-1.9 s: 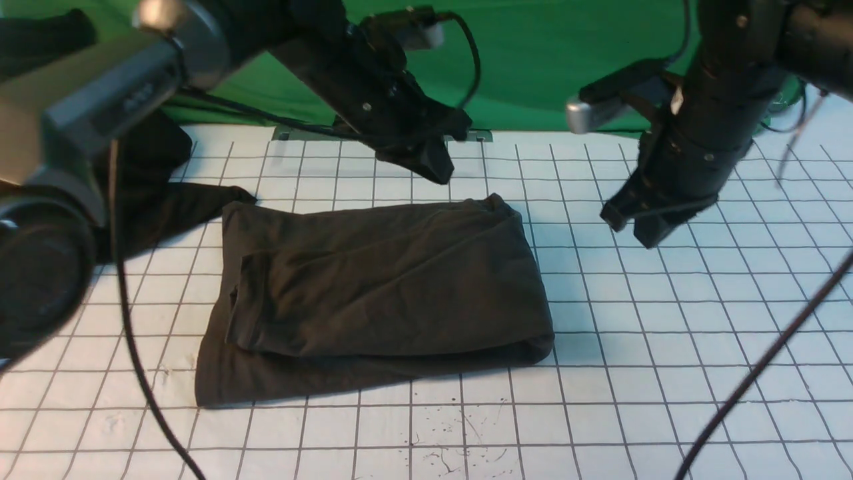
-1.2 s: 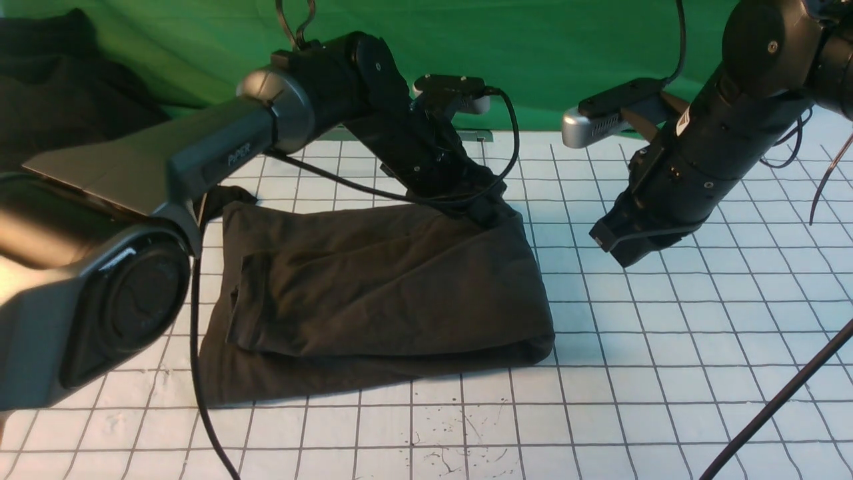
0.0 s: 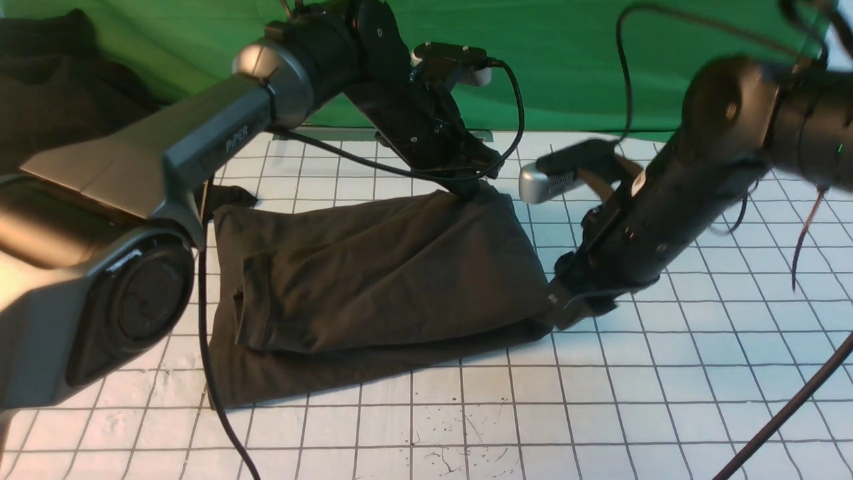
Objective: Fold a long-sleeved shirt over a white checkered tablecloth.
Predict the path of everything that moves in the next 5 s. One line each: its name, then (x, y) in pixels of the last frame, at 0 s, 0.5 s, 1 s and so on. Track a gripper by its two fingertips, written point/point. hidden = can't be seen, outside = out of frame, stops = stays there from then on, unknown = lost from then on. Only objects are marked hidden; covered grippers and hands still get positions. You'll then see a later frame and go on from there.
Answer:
robot's left gripper: (476, 189)/(477, 190) (469, 186)/(470, 187) (467, 185)/(468, 185) (447, 172)/(449, 172) (438, 147)/(442, 148) (482, 170)/(517, 175) (491, 190)/(496, 191) (474, 174)/(475, 174) (469, 149)/(471, 150) (390, 115)/(419, 122) (383, 207)/(383, 207)
robot's right gripper: (557, 320)/(580, 308) (511, 278)/(554, 279) (526, 294)/(533, 294) (527, 297)/(532, 297) (523, 303)/(538, 303) (516, 314)/(547, 314) (519, 314)/(544, 314) (530, 312)/(533, 312) (529, 315)/(533, 314) (529, 316)/(560, 311) (665, 253)/(665, 253)

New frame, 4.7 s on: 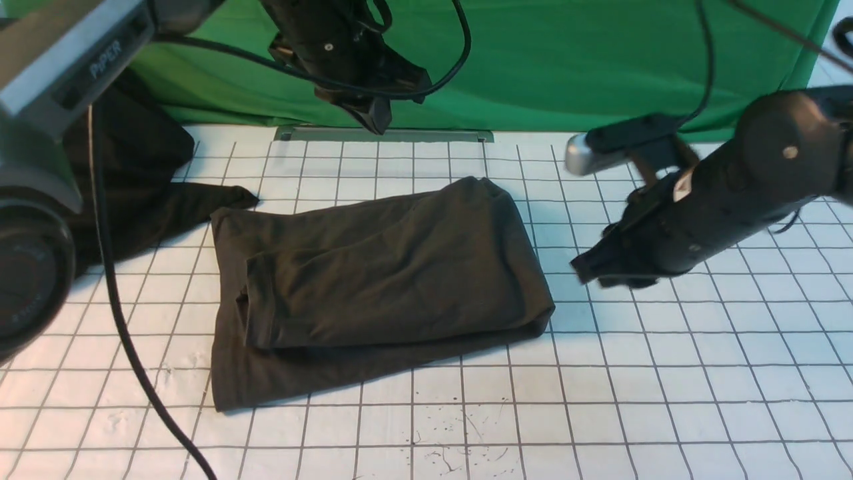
robot's left gripper: (382, 122)/(385, 123) (345, 268)/(345, 268) (260, 315)/(260, 315) (217, 248)/(229, 248) (251, 298)/(295, 294) (244, 279)/(248, 279) (215, 286)/(222, 286) (179, 278)/(219, 278) (262, 324)/(262, 324) (240, 320)/(240, 320) (244, 318)/(244, 318)
robot's right gripper: (598, 279)/(606, 276) (672, 263)/(672, 263) (669, 261)/(669, 261) (657, 262)/(657, 262) (654, 262)/(654, 262) (654, 262)/(654, 262) (649, 261)/(649, 261) (531, 240)/(532, 240) (503, 325)/(503, 325) (503, 182)/(504, 182) (465, 226)/(466, 226)

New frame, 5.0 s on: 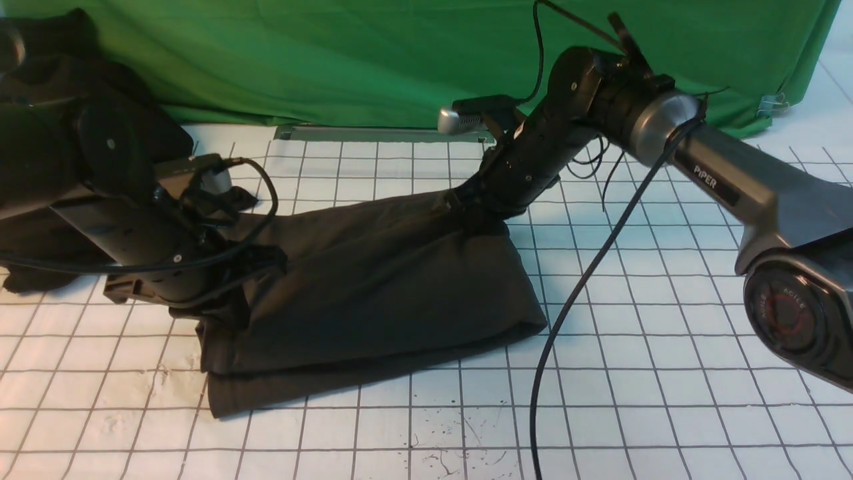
robot's left gripper: (244, 318)/(244, 318) (183, 268)/(183, 268) (84, 400)/(84, 400) (30, 410)/(30, 410) (28, 409)/(29, 409) (21, 390)/(23, 390) outside outside (0, 438)/(2, 438) stops
robot's right gripper: (465, 226)/(466, 226) (580, 98)/(582, 98) (716, 168)/(717, 168) outside outside outside outside outside outside outside outside

